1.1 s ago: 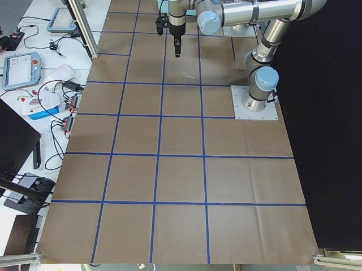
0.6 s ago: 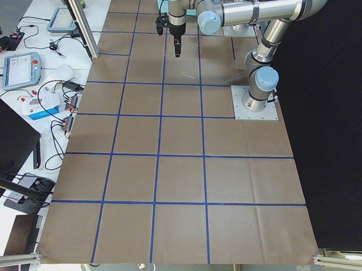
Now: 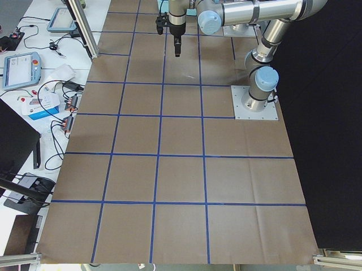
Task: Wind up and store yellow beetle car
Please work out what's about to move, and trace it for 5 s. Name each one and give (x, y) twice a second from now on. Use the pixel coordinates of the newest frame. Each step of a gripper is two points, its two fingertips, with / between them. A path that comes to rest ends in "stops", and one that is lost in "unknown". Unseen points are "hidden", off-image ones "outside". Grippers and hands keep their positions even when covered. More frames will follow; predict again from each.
robot's right gripper: (207, 18)/(202, 15) (207, 15)/(202, 13) (207, 8)/(202, 6) outside outside outside outside outside (185, 1)/(179, 1) outside outside

